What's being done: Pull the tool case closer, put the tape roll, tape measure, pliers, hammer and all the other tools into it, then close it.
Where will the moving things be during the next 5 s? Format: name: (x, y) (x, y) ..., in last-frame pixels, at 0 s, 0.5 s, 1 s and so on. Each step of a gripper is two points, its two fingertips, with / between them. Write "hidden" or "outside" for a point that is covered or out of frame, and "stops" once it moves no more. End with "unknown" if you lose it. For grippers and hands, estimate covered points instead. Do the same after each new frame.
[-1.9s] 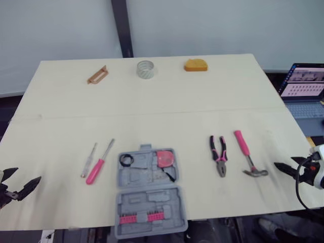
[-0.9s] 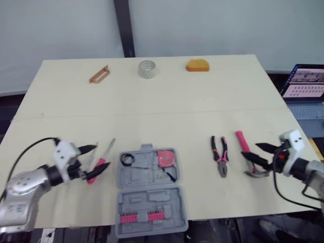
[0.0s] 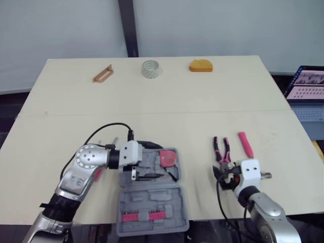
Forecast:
pink and black pliers: (223, 157) (221, 156) (219, 154) (190, 161) (160, 168) (142, 172) (142, 173) (142, 174) stops
left gripper: (163, 147)/(165, 175) (165, 147)/(166, 174) (166, 146)/(168, 173) (142, 156)/(150, 180) (118, 165)/(132, 188) (102, 172)/(120, 192) (100, 173)/(119, 192) (98, 174)/(118, 192) (98, 173)/(118, 191) (99, 171)/(119, 189) (100, 170)/(119, 189)
right gripper: (213, 166)/(233, 164) (216, 165)/(229, 163) (219, 164)/(224, 162) (194, 168)/(197, 164) (168, 172)/(170, 166) (153, 174)/(154, 167) (153, 175)/(153, 168) (152, 176)/(152, 169) (149, 178)/(150, 166) (141, 176)/(143, 163) (136, 169)/(137, 167)

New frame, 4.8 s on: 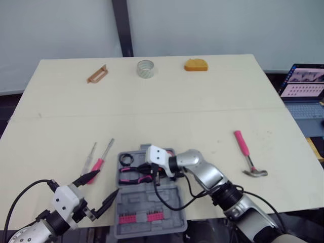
left gripper: (100, 170)/(119, 189) (100, 170)/(119, 188) (100, 169)/(119, 188) (100, 169)/(119, 188) (101, 168)/(119, 187) (100, 167)/(119, 186) (88, 163)/(106, 179) (66, 161)/(84, 175) (43, 162)/(63, 174) (20, 164)/(42, 173) (17, 168)/(40, 175)
right gripper: (137, 170)/(138, 168) (136, 169)/(137, 167) (136, 169)/(137, 167) (136, 171)/(137, 169) (136, 173)/(137, 171) (136, 174)/(137, 171) (166, 167)/(170, 156) (206, 165)/(214, 150) (238, 168)/(250, 156) (271, 171)/(287, 162) (269, 167)/(285, 159)

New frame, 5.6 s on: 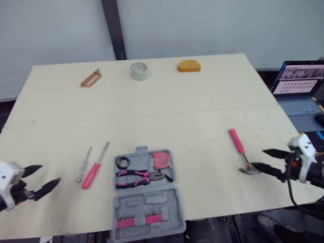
pink and black pliers: (140, 178) (140, 178) (141, 178) (146, 173) (149, 168) (150, 165) (151, 161) (151, 158) stops
grey tool case: (147, 195) (147, 195) (149, 194) (152, 189) (155, 184) (155, 180) (156, 176) (156, 172) stops
black tape roll: (123, 163) (123, 163) (124, 162) (130, 157) (134, 152) (134, 150) (135, 146) (136, 143) stops
pink tape measure: (161, 160) (161, 160) (163, 160) (168, 157) (172, 153) (172, 150) (172, 146) (172, 144) stops
left gripper: (43, 166)/(61, 178) (104, 190)/(106, 198) (115, 196)/(116, 197) (123, 187)/(124, 188) (128, 179)/(129, 180) (129, 176)/(130, 177) (130, 172)/(131, 173) (131, 168)/(132, 169) stops
right gripper: (251, 164)/(262, 151) (192, 182)/(192, 175) (178, 184)/(179, 182) (179, 182)/(179, 180) (180, 179)/(181, 177) (180, 175)/(181, 173) (181, 170)/(181, 169) (181, 167)/(181, 166) (181, 166)/(181, 165) (181, 166)/(181, 165) (184, 166)/(185, 165)

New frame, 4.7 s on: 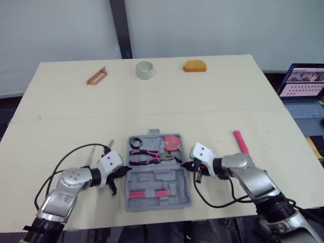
clear tester screwdriver: (88, 162) (88, 162) (88, 162) (84, 165) stops
left gripper: (131, 168)/(132, 169) (132, 168)/(133, 169) (91, 155)/(97, 160) (24, 156)/(44, 158) (25, 153)/(47, 158) (68, 156)/(75, 158) (77, 158)/(82, 159) (77, 159)/(83, 161) (78, 161)/(85, 163) (81, 163)/(88, 166) (82, 164)/(88, 166)
right gripper: (181, 166)/(181, 165) (186, 167)/(187, 166) (222, 154)/(226, 148) (270, 152)/(285, 146) (266, 145)/(282, 137) (190, 148)/(198, 128) (163, 151)/(168, 127) (151, 153)/(157, 128) (149, 154)/(154, 129) stops

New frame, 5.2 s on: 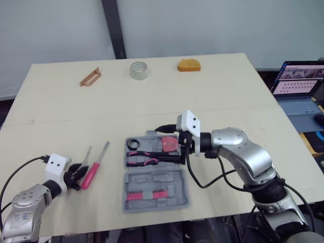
pink and black pliers: (149, 158) (149, 158) (150, 158) (149, 158) (149, 158) (151, 157) (155, 156) stops
grey tool case: (154, 173) (155, 173) (155, 173) (154, 173) (154, 173) (156, 172) (160, 171) stops
clear tester screwdriver: (83, 166) (84, 165) (83, 163) (89, 156) (113, 153) (136, 166) (150, 169) (155, 171) (157, 172) stops
black tape roll: (133, 144) (133, 144) (133, 144) (132, 144) (132, 144) (135, 143) (139, 141) stops
pink tape measure: (170, 144) (170, 144) (170, 144) (169, 144) (169, 144) (172, 143) (176, 143) stops
left gripper: (82, 164)/(89, 166) (83, 163)/(88, 165) (83, 163)/(86, 165) (88, 156)/(91, 158) (112, 152)/(114, 156) (133, 163)/(134, 168) (141, 167)/(142, 171) (147, 169)/(149, 173) (151, 170)/(152, 174) (152, 171)/(153, 175) (154, 168)/(155, 177)
right gripper: (149, 155)/(155, 130) (150, 158)/(156, 133) (151, 160)/(156, 134) (162, 162)/(165, 135) (186, 168)/(185, 142) (195, 175)/(194, 148) (193, 177)/(193, 150) (193, 177)/(192, 151) (193, 179)/(193, 152) stops

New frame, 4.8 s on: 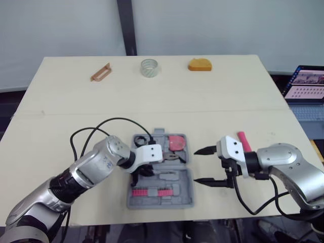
pink and black pliers: (155, 156) (157, 151) stops
grey tool case: (160, 171) (160, 166) stops
clear tester screwdriver: (159, 173) (158, 170) (157, 166) stops
black tape roll: (140, 141) (142, 137) (145, 132) (145, 132) (145, 132) (145, 132) (145, 132) (145, 132) (145, 132) stops
left gripper: (153, 171)/(154, 175) (154, 163)/(156, 179) (154, 154)/(156, 180) (152, 153)/(153, 168) (154, 160)/(155, 162) (154, 164)/(154, 166) (155, 163)/(156, 165) (156, 161)/(156, 163) (157, 163)/(157, 164) stops

